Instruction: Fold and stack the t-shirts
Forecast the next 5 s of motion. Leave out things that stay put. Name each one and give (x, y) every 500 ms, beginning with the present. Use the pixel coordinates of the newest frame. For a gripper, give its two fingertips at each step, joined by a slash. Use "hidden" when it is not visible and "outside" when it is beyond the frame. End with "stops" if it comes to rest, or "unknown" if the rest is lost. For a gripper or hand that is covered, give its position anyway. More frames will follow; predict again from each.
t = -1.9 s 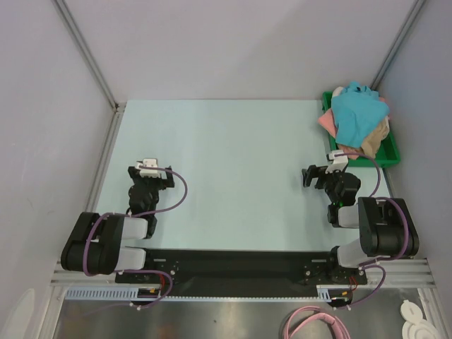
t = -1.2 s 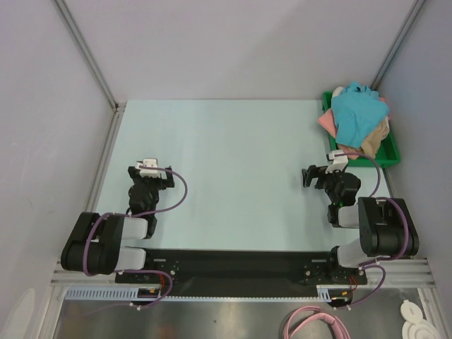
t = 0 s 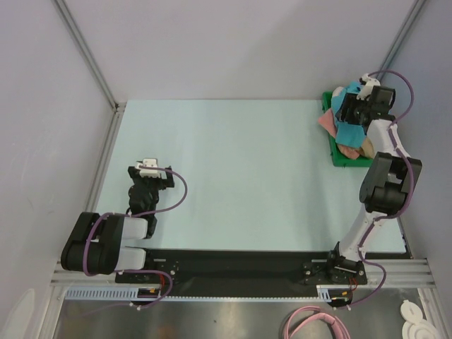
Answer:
turquoise t-shirt: (357, 114) (357, 114) (357, 114) (352, 112) (328, 96) (262, 140) (260, 178) (259, 180) stops
robot's left gripper: (146, 165)/(169, 165) (146, 165)/(169, 165) (146, 165)/(169, 165) (146, 165)/(169, 165) (143, 163)/(166, 163) (139, 163)/(164, 162) (144, 160)/(168, 164) (153, 168)/(175, 175) stops
robot's right gripper: (336, 114)/(348, 116) (340, 114)/(352, 116) (348, 115)/(361, 117) (355, 119)/(356, 119) (330, 84)/(331, 84) (285, 97)/(286, 96) (285, 157)/(295, 149) (255, 184)/(258, 174) (247, 199)/(248, 188) (244, 197)/(244, 196) (249, 152)/(249, 152)

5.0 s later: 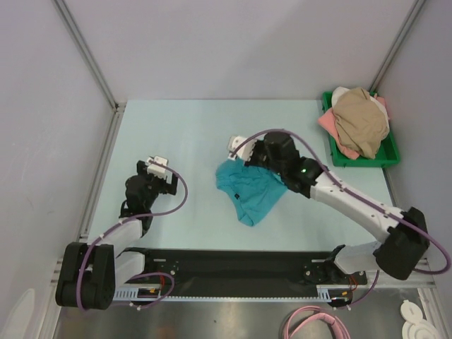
turquoise t-shirt: (258, 182) (267, 170) (279, 167) (280, 167) (280, 168) (280, 168) (280, 168) (277, 165) (259, 144) (256, 139) (267, 148)
robot's left gripper: (155, 167)/(177, 174) (173, 164)/(190, 176) (172, 172)/(190, 184) (172, 172)/(189, 184) (171, 171)/(189, 183) (170, 171)/(188, 183) (170, 171)/(188, 183) (170, 171)/(188, 183) (167, 170)/(186, 181) (177, 168)/(192, 183) (229, 176)/(237, 197)
robot's right gripper: (250, 146)/(250, 146) (293, 108)/(293, 108) (310, 108)/(323, 99) (267, 157)/(273, 147) (265, 161)/(265, 161) (262, 159)/(267, 151) (265, 169)/(269, 161) (265, 163)/(265, 163) (266, 104)/(266, 104) (289, 92)/(289, 92) (301, 107)/(301, 107)

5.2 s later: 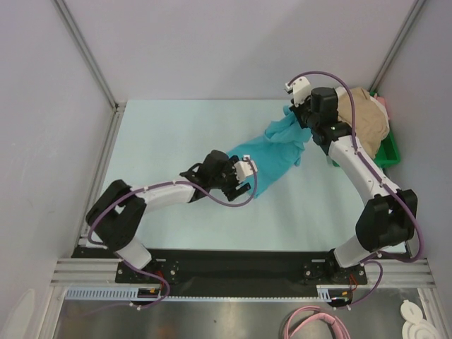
turquoise t-shirt: (271, 151) (271, 153) (266, 153) (257, 162) (254, 179) stops
robot's left gripper: (238, 175)/(245, 192) (250, 185)/(253, 191) (232, 179)/(232, 179) (190, 163)/(190, 163) (187, 163)/(187, 163) (177, 147)/(190, 160) (184, 171)/(195, 183) (186, 180)/(195, 190) (188, 187)/(192, 192) (188, 187)/(190, 190) (188, 182)/(188, 182)
robot's right gripper: (301, 111)/(301, 111) (303, 119)/(303, 119) (310, 121)/(310, 121) (320, 124)/(320, 124) (304, 150)/(304, 150) (299, 150)/(299, 150) stops

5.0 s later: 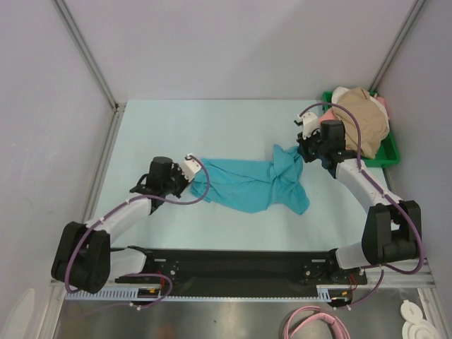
turquoise t-shirt: (254, 182) (253, 181) (253, 183) (253, 184) (254, 184) (254, 184) (254, 184) (254, 184) (254, 184) (253, 180) (245, 164)
robot's left gripper: (188, 182)/(188, 182) (172, 164)/(172, 164) (163, 157)/(163, 157) (165, 162)/(165, 162) (168, 165)/(168, 165) (168, 166)/(168, 166) (169, 166)/(169, 166) (169, 166)/(169, 166) (169, 167)/(169, 167) (167, 161)/(167, 161) (142, 139)/(142, 139)
robot's right gripper: (300, 150)/(300, 150) (308, 153)/(308, 153) (313, 167)/(319, 164) (293, 177)/(298, 168) (273, 171)/(276, 161) (274, 182)/(274, 172) (272, 183)/(272, 173) (270, 185)/(269, 173) (271, 177)/(271, 177) (282, 143)/(282, 143) (337, 102)/(337, 102)

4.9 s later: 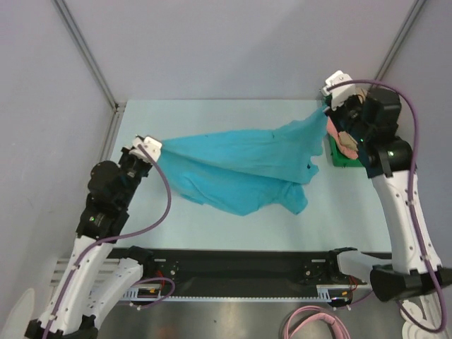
turquoise t-shirt: (245, 163) (257, 183) (272, 205) (245, 233) (240, 220) (240, 186) (240, 178) (240, 180) (240, 183) (241, 187) (242, 191)
robot's left gripper: (146, 141)/(146, 141) (105, 143)/(105, 143) (89, 148)/(89, 148) (156, 168)/(156, 168) (162, 156)/(162, 156) (159, 137)/(159, 137) (160, 128)/(160, 128) (160, 129)/(160, 129) (160, 141)/(160, 141) (156, 145)/(156, 145) (155, 153)/(155, 153)
robot's right gripper: (331, 104)/(331, 104) (398, 99)/(398, 99) (443, 109)/(443, 109) (317, 135)/(317, 135) (301, 128)/(301, 128) (307, 102)/(307, 102) (304, 103)/(304, 103) (305, 115)/(305, 115) (302, 130)/(302, 130) (308, 133)/(308, 133) (307, 155)/(307, 155)

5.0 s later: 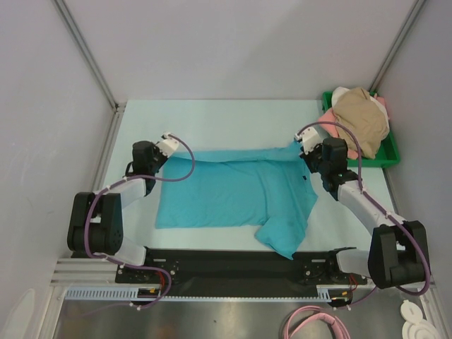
robot's left gripper: (155, 154)/(155, 154) (154, 164)/(160, 168) (151, 157)/(163, 165) (167, 158)/(179, 163) (174, 166)/(185, 173) (175, 166)/(186, 172) (175, 166)/(187, 172) (175, 152)/(186, 157) (174, 159)/(185, 163) stops
robot's right gripper: (307, 155)/(307, 155) (302, 178)/(302, 178) (291, 173)/(297, 166) (279, 162)/(285, 155) (271, 163)/(274, 159) (273, 165)/(273, 165) (263, 179)/(266, 174) (291, 153)/(295, 150) (296, 148)/(301, 145) (299, 148)/(301, 146) (310, 146)/(310, 146)

